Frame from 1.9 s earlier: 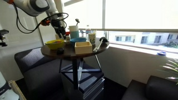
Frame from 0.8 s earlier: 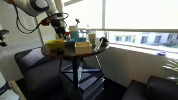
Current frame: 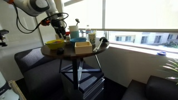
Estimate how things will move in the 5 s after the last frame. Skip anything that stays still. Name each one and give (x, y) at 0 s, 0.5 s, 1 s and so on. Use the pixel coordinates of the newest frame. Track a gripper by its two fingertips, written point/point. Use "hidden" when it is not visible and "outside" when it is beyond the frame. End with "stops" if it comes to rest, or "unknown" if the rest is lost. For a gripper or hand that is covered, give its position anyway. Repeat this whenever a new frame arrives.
gripper: (65, 39)/(61, 38) (65, 39)/(61, 38) (65, 39)/(61, 38) (65, 39)/(61, 38) (65, 39)/(61, 38) (65, 39)/(61, 38) (65, 39)/(61, 38) (64, 39)/(60, 39) (65, 38)/(61, 37) (62, 38)/(59, 36) (63, 34)/(60, 31)

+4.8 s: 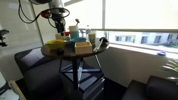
gripper: (62, 36)/(59, 33) (64, 32)/(61, 29) (66, 31)/(62, 29) (67, 31)/(62, 29) (67, 31)/(62, 30) (67, 32)/(62, 30) (63, 34)/(60, 32) (63, 34)/(62, 31) (68, 33)/(66, 31) stops

